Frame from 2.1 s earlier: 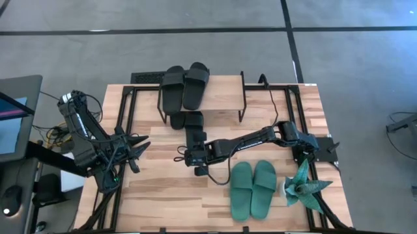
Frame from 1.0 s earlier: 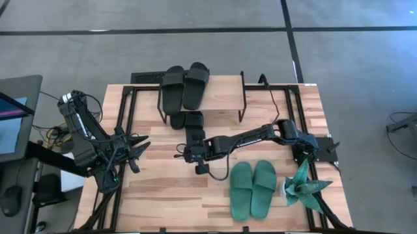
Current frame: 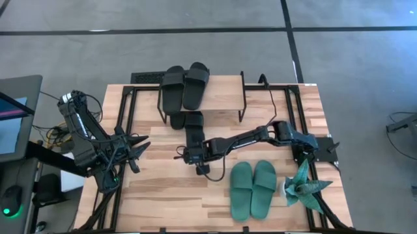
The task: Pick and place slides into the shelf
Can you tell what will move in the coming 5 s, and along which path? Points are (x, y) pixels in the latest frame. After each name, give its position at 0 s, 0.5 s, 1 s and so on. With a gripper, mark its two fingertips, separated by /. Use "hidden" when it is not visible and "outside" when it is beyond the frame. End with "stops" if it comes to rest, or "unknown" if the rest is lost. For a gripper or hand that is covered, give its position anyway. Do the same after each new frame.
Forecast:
black slide sandal: (194, 128) (195, 125) (195, 118) (195, 114) stops
robot's left gripper: (149, 137)/(151, 142) (149, 137)/(151, 141) (149, 137)/(151, 142) (149, 137)/(151, 142) (149, 137)/(151, 142) (149, 137)/(151, 142) (149, 137)/(151, 142) (150, 138)/(152, 143) (160, 145)/(163, 150) (181, 142)/(184, 147) (190, 144)/(192, 149)
robot's right gripper: (194, 153)/(194, 153) (194, 148)/(194, 148) (195, 140)/(195, 140) (194, 134)/(194, 134) (193, 130)/(193, 130) (192, 135)/(192, 134) (196, 148)/(196, 144) (198, 142)/(198, 138) (217, 128)/(217, 123) (245, 120)/(245, 114) (261, 129)/(262, 124)

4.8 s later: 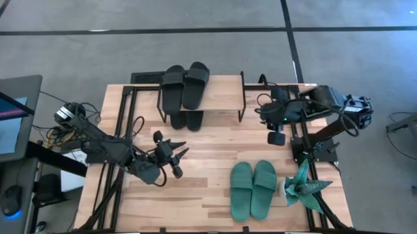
green slide sandal: (241, 191) (241, 191) (241, 191) (241, 191) (241, 191) (241, 191) (241, 191) (241, 191) (240, 187) (236, 177) (229, 166)
robot's left gripper: (186, 142)/(189, 147) (195, 144)/(196, 150) (194, 140)/(195, 146) (193, 138)/(195, 143) (194, 138)/(195, 143) (197, 143)/(197, 148) (197, 143)/(198, 149) (196, 142)/(197, 148) (196, 139)/(197, 144) (191, 139)/(192, 144) (182, 133)/(183, 138)
robot's right gripper: (261, 123)/(261, 118) (253, 140)/(253, 135) (249, 162)/(249, 157) (252, 183)/(254, 175) (246, 189)/(246, 180) (243, 191)/(244, 183) (240, 194)/(241, 186) (243, 189)/(243, 182) (241, 180)/(241, 179) (238, 169)/(238, 169) (228, 162)/(228, 162)

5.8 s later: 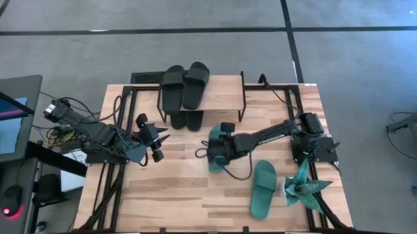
green slide sandal: (218, 148) (214, 138) (212, 133) stops
robot's right gripper: (219, 139)/(219, 139) (215, 129)/(215, 129) (211, 124)/(211, 124) (211, 125)/(211, 124) (211, 127)/(211, 124) (211, 128)/(211, 122) (213, 131)/(214, 122) (212, 145)/(212, 135) (207, 162)/(206, 153) (205, 157)/(205, 155) (205, 159)/(205, 159)

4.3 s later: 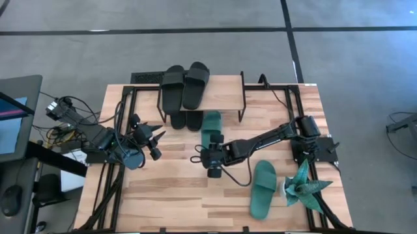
green slide sandal: (210, 135) (210, 135) (210, 135) (210, 135) (211, 135) (212, 132) (215, 127) (215, 121) (214, 117) stops
robot's right gripper: (206, 158)/(206, 153) (205, 159)/(205, 159) (206, 161)/(206, 161) (207, 162)/(207, 159) (207, 159)/(207, 156) (210, 159)/(210, 157) (211, 150)/(211, 150) (212, 143)/(212, 143) (213, 136)/(213, 136) (211, 132)/(211, 132) (207, 134)/(207, 134)

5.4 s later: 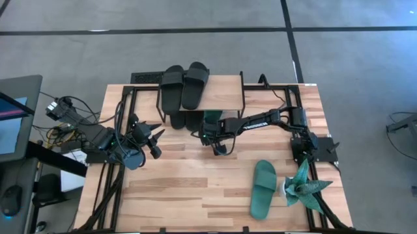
robot's right gripper: (210, 138)/(210, 137) (214, 135)/(214, 135) (212, 130)/(212, 130) (208, 136)/(208, 136) (209, 139)/(209, 138) (209, 141)/(208, 136) (206, 140)/(205, 133) (213, 141)/(213, 133) (228, 156)/(230, 147) (239, 177)/(243, 170) (250, 195)/(254, 188)

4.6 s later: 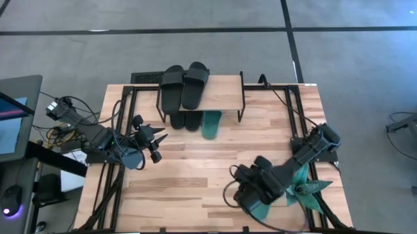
green slide sandal: (263, 189) (263, 189) (263, 189) (263, 189) (263, 189) (263, 189) (263, 189) (261, 189) (252, 184) (243, 172) (229, 153)
robot's right gripper: (242, 181)/(246, 174) (251, 200)/(255, 192) (255, 203)/(259, 196) (256, 199)/(260, 191) (259, 193)/(261, 187) (258, 188)/(260, 182) (260, 186)/(261, 181) (261, 182)/(262, 182) (256, 178)/(256, 178) (245, 163)/(245, 163) (231, 145)/(231, 145)

